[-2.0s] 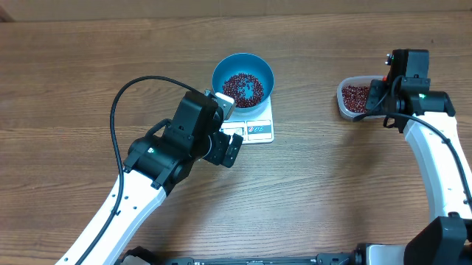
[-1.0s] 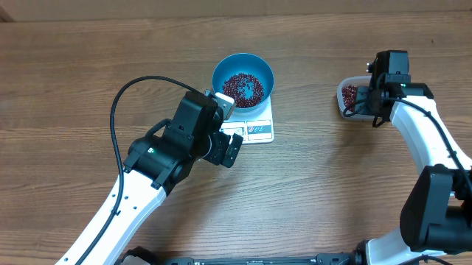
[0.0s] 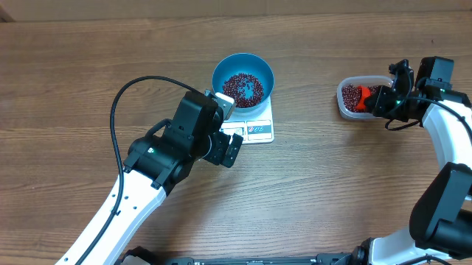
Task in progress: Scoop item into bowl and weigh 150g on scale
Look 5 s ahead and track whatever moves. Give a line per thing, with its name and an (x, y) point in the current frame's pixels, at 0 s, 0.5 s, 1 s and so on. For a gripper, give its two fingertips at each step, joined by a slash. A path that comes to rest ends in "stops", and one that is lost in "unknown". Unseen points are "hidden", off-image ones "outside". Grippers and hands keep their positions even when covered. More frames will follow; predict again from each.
red measuring scoop with blue handle: (365, 98) (365, 97) (365, 96) (369, 95) (373, 91) (365, 82) (335, 73) (294, 66) (267, 64) (260, 64) (258, 63)
robot's right gripper: (366, 103)/(366, 103) (360, 106)/(360, 106) (366, 104)/(366, 104) (368, 102)/(368, 102) (383, 101)/(383, 101) (379, 92)/(379, 92) (346, 85)/(346, 85) (311, 77)/(311, 77) (284, 74)/(284, 74) (278, 75)/(278, 75) (279, 75)/(279, 75)

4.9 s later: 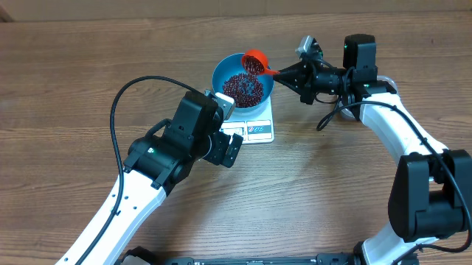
red measuring scoop with blue handle: (258, 64) (258, 60) (258, 60) (290, 57) (322, 55) (352, 63) (374, 78) (370, 92) (369, 90) (369, 91) (369, 94)
robot's right gripper: (278, 75)/(278, 75) (279, 69)/(279, 69) (279, 71)/(279, 71) (286, 65)/(286, 65) (330, 62)/(330, 62) (359, 78)/(359, 78) (373, 95)/(373, 95) (368, 106)/(371, 106) (370, 101)/(370, 101) stops

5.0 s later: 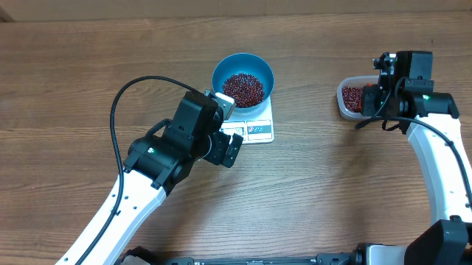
red measuring scoop with blue handle: (369, 94) (371, 87) hidden hidden hidden (367, 99) (361, 99) stops
robot's right gripper: (370, 99)/(371, 99) (370, 96)/(370, 96) (369, 102)/(369, 102) (374, 101)/(374, 101) (367, 102)/(367, 102) (370, 102)/(371, 102) (363, 102)/(363, 102) (356, 103)/(356, 103) (365, 104)/(365, 104) stops

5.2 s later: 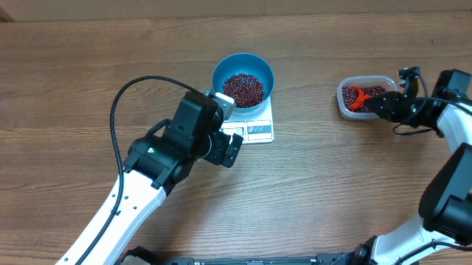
red measuring scoop with blue handle: (358, 99) (373, 97) (368, 90) (340, 83) (298, 77) (270, 72) (262, 70) stops
robot's right gripper: (367, 103)/(367, 103) (386, 103)/(386, 103) (384, 98)/(384, 98) (358, 92)/(358, 92) (319, 81)/(319, 81) (285, 76)/(285, 76) (280, 75)/(280, 75) stops

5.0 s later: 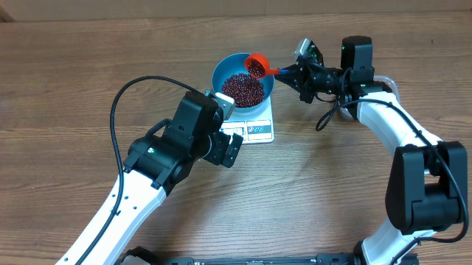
red measuring scoop with blue handle: (260, 67) (260, 67) (263, 60) (260, 65) (282, 54) (322, 59) (364, 82) (383, 94) (382, 99) (379, 100) (376, 99)
robot's right gripper: (280, 74)/(280, 74) (280, 73)/(280, 73) (282, 68)/(282, 68) (279, 73)/(279, 73) (285, 68)/(285, 68) (354, 65)/(354, 65) (379, 89)/(379, 89) (393, 102)/(393, 102) (388, 109)/(388, 109) (379, 106)/(379, 106) (373, 103)/(373, 103)

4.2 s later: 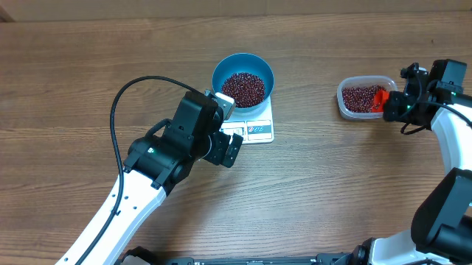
red measuring scoop with blue handle: (381, 101) (378, 100) (374, 99) (371, 98) (369, 98) (364, 99) (356, 96) (357, 94) (360, 93) (363, 91) (355, 83)
robot's right gripper: (385, 108)/(385, 108) (376, 105)/(376, 105) (372, 102)/(372, 102) (377, 103)/(377, 103) (375, 103)/(375, 103) (368, 104)/(368, 104) (361, 101)/(361, 101) (361, 100)/(361, 100) (371, 97)/(371, 97) (378, 99)/(378, 99) (374, 92)/(374, 92)

